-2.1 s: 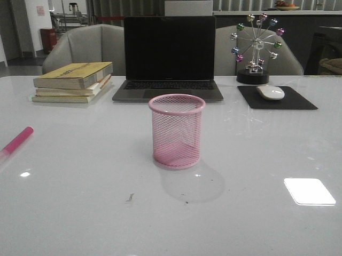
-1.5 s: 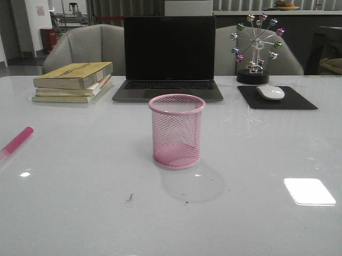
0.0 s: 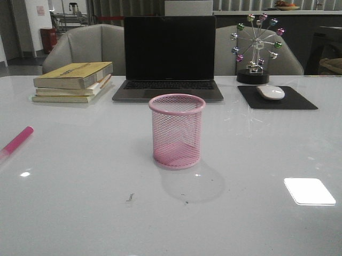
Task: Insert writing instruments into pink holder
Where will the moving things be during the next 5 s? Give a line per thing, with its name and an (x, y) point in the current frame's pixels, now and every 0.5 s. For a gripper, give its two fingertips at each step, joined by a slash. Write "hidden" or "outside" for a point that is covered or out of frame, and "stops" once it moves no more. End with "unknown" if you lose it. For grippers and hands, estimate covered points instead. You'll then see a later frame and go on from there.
green marker pen: hidden hidden hidden hidden hidden hidden hidden (195, 33) (186, 78) (178, 121) (177, 121)
robot's right gripper: outside outside outside outside outside outside (326, 71)/outside outside/(216, 1) (158, 52)/(176, 51) (158, 47)/(188, 46) (321, 8)/outside

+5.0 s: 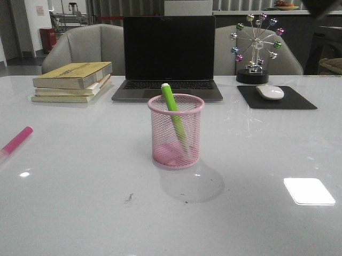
pink marker pen: (14, 145) (14, 145) (14, 145) (14, 145) (14, 145) (14, 145) (14, 142) (14, 124) (88, 52) (166, 57) (184, 102)
robot's left gripper: outside outside outside outside outside/(26, 130) (17, 135)/(37, 135) (18, 139)/(34, 139) (22, 126)/(33, 126) (92, 21)/(103, 20) (185, 6)/(197, 4) (185, 52)/(203, 51)
robot's right gripper: (318, 7)/outside outside outside stops

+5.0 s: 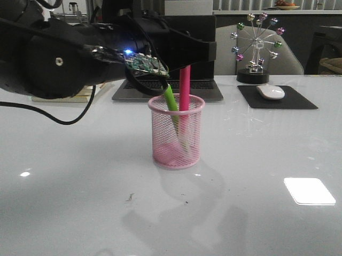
green marker pen: (177, 121) (171, 118) stops
pink marker pen: (184, 101) (184, 122) stops
robot's left gripper: (185, 52)/(203, 51) (172, 21)/(193, 22) outside outside outside outside outside outside outside outside outside

